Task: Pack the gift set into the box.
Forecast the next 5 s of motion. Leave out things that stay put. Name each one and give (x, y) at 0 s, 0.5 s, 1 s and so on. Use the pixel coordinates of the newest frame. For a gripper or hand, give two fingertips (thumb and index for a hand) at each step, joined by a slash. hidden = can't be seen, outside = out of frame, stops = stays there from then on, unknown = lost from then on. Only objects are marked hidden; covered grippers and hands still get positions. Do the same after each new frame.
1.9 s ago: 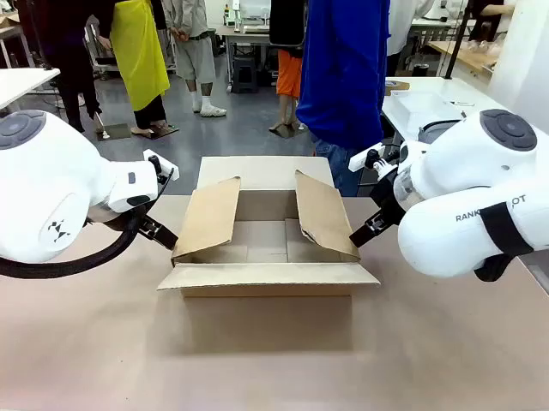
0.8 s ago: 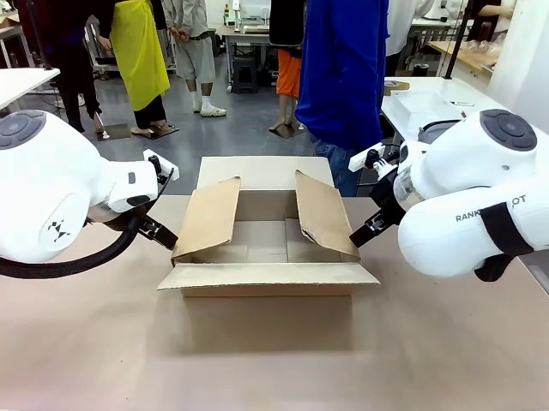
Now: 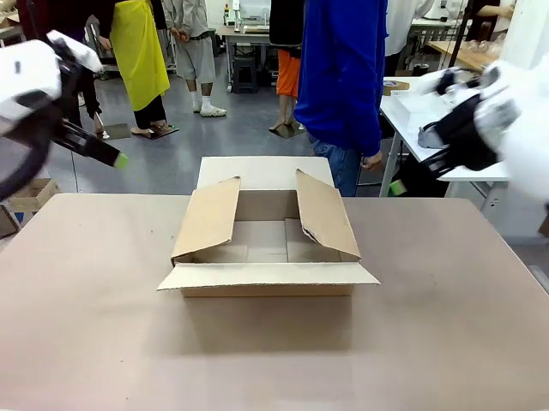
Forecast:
hand on the right: outside (394, 85)/(389, 94) (408, 84)/(406, 90) (431, 82)/(436, 84) (455, 80)/(465, 78) outside outside (456, 93)/(468, 92) (460, 104)/(471, 105) (444, 86)/(457, 83) (419, 100)/(428, 97)
robot's left gripper: (123, 163)/(88, 144) outside/(8, 184) outside outside (30, 195)/(31, 210) (177, 234)/(154, 227) (195, 222)/(170, 218) (245, 198)/(211, 198) (250, 208)/(210, 202) (246, 217)/(206, 211) (243, 217)/(203, 211)
robot's right gripper: (427, 172)/(395, 188) outside outside outside (494, 187)/(480, 173) (385, 180)/(364, 202) (341, 166)/(333, 200) (340, 184)/(336, 209) (334, 181)/(330, 209) stops

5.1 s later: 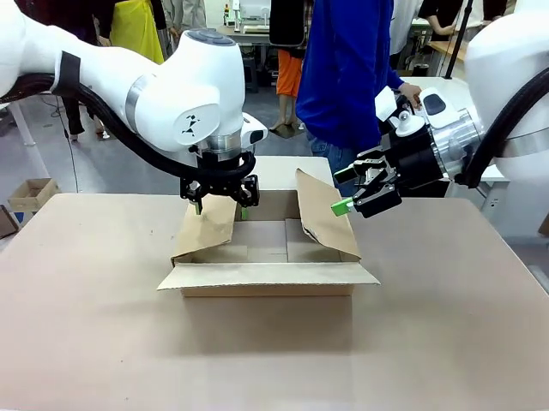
brown cardboard box: (268, 229) (265, 229) (245, 233) (241, 231) (239, 230) stops
grey zippered pouch: hidden hidden hidden hidden hidden hidden hidden hidden (454, 127) (442, 95) hidden
hand on the left: outside outside (355, 168)/(347, 170) outside outside outside outside outside (355, 175)/(347, 177) (372, 169)/(362, 172) (373, 166)/(363, 168)
hand on the right: (414, 104)/(422, 103) (438, 94)/(450, 91) (468, 102)/(479, 103) (465, 85)/(478, 86) (432, 89)/(443, 89) (412, 99)/(422, 100) (419, 93)/(431, 93) outside (447, 116)/(469, 121) (431, 90)/(446, 90) outside
robot's left gripper: (242, 217)/(201, 211) (226, 208)/(182, 203) (196, 196)/(150, 195) (175, 185)/(130, 189) (149, 185)/(112, 194) (130, 205)/(103, 220) stops
robot's right gripper: (336, 181)/(333, 209) (336, 181)/(333, 209) (336, 181)/(333, 209) (336, 181)/(333, 209) (336, 181)/(333, 208) (336, 181)/(332, 208) (336, 181)/(332, 208) (314, 180)/(298, 200) (330, 175)/(292, 188) (316, 174)/(276, 185) (301, 190)/(258, 203)

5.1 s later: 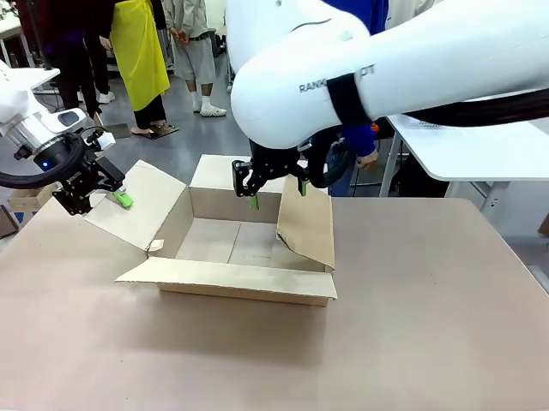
white plastic basket: (425, 110) hidden hidden hidden hidden (379, 118) (359, 121) (305, 142) (241, 196) (243, 235) (243, 235)
grey zippered pouch: hidden hidden hidden hidden hidden (376, 116) (354, 118) (300, 140) (233, 193) (237, 242) (237, 242)
small white case: hidden hidden hidden hidden hidden hidden hidden hidden (238, 165) (236, 215) (236, 215)
white marker with black cap: hidden hidden hidden hidden hidden hidden hidden hidden (303, 206) (301, 245) (301, 245)
hand on the left: (372, 165)/(363, 168) outside outside outside (356, 100)/(355, 121) (339, 104)/(343, 121) (318, 102)/(314, 120) (263, 116)/(252, 132) (188, 166)/(175, 171) (212, 180)/(179, 192) (202, 176)/(194, 181)
hand on the right: outside outside outside outside outside outside outside outside (314, 182)/(321, 194) (296, 171)/(318, 204) (327, 180)/(332, 187)
robot's right gripper: (302, 195)/(258, 205) (312, 216)/(271, 222) (332, 201)/(291, 208) (371, 190)/(325, 192) (409, 224)/(362, 212) stops

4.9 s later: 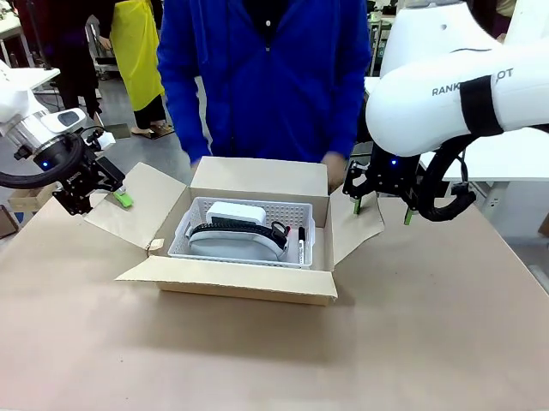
brown cardboard box: (242, 231) (239, 231) (240, 234) (241, 237) (243, 240) (244, 243) (245, 246) (251, 249) (267, 258) stops
hand on the left: (202, 176)/(194, 181) outside outside outside outside outside (108, 231)/(150, 274) (198, 225)/(178, 255) (228, 198)/(196, 214) (233, 198)/(200, 215) (238, 197)/(203, 217)
hand on the right: (327, 180)/(332, 187) outside outside outside outside outside (313, 204)/(336, 219) (308, 214)/(324, 217) (311, 251)/(340, 259) (307, 232)/(334, 244) (303, 213)/(327, 229)
robot's left gripper: (127, 206)/(101, 222) (71, 174)/(60, 204) (43, 162)/(40, 197) (43, 162)/(40, 197) (43, 162)/(40, 197) (43, 162)/(40, 197) (24, 153)/(28, 193) (46, 159)/(44, 194) (45, 159)/(43, 195) (45, 159)/(43, 195) (108, 159)/(109, 175)
robot's right gripper: (406, 222)/(359, 211) (416, 192)/(372, 168) (480, 194)/(475, 141) (472, 199)/(462, 149) (477, 198)/(467, 147) (477, 198)/(467, 147) (477, 198)/(467, 148) (477, 199)/(467, 148) (477, 199)/(467, 148) (477, 199)/(467, 148) (414, 192)/(396, 159)

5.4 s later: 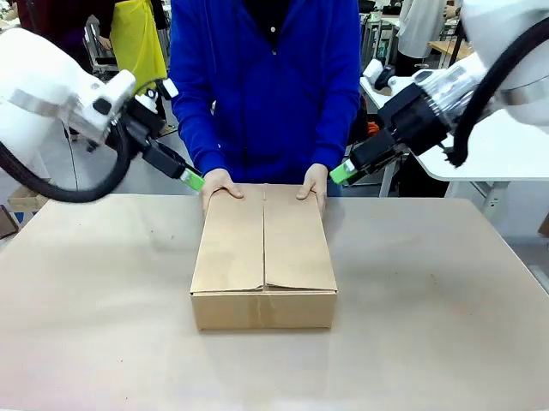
brown tape roll: hidden hidden hidden (389, 87) (389, 87) (389, 87) (389, 87) (389, 87) (388, 87) (374, 94) (351, 104)
hand on the left: (242, 196)/(206, 218) (242, 196)/(206, 218) (242, 196)/(206, 218) (242, 196)/(206, 218) (242, 196)/(206, 218) (240, 195)/(206, 216) (236, 184)/(208, 197) (266, 184)/(257, 193) (295, 180)/(283, 184) (322, 156)/(311, 160) (347, 119)/(341, 127)
hand on the right: (299, 198)/(322, 217) (299, 198)/(322, 217) (299, 198)/(322, 217) (299, 198)/(322, 217) (299, 198)/(322, 217) (300, 197)/(322, 216) (304, 186)/(320, 199) (323, 170)/(332, 175) (360, 110)/(369, 107) (364, 88)/(375, 86) (346, 91)/(361, 95)
robot's left gripper: (203, 187)/(202, 176) (203, 192)/(210, 173) (210, 208)/(223, 182) (220, 227)/(226, 200) (233, 240)/(237, 212) (229, 244)/(235, 216) stops
robot's right gripper: (344, 182)/(332, 181) (335, 187)/(333, 196) (308, 185)/(312, 214) (288, 196)/(294, 223) (294, 210)/(300, 234) stops

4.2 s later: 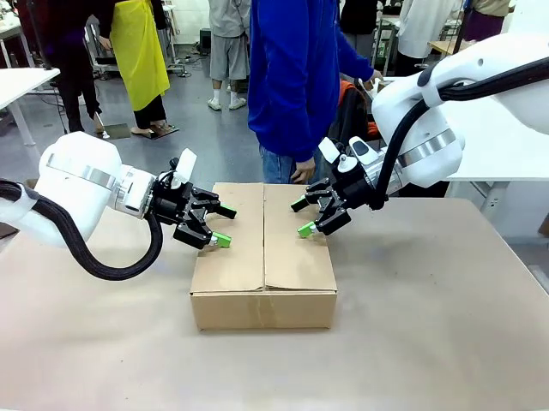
brown tape roll: (388, 87) (365, 98) (338, 109) (293, 125) (288, 129) (275, 143) (270, 154) (268, 155) (267, 158) (266, 161) (265, 163)
hand on the left: (306, 178)/(293, 181) (332, 141)/(323, 147) (338, 112)/(333, 119) (264, 110)/(262, 116) (260, 145)/(252, 153) (268, 277)/(255, 287) (274, 320)/(262, 327) (289, 310)/(267, 318) (295, 282)/(270, 304) (300, 254)/(274, 289) (301, 226)/(275, 269)
hand on the right: (375, 86)/(383, 80) (357, 89)/(370, 90) (334, 94)/(348, 100) (290, 104)/(298, 116) (281, 111)/(295, 125) (274, 129)/(285, 140) (270, 142)/(280, 150) (269, 145)/(280, 152) (267, 149)/(278, 156) (265, 153)/(276, 160) (265, 154)/(275, 163)

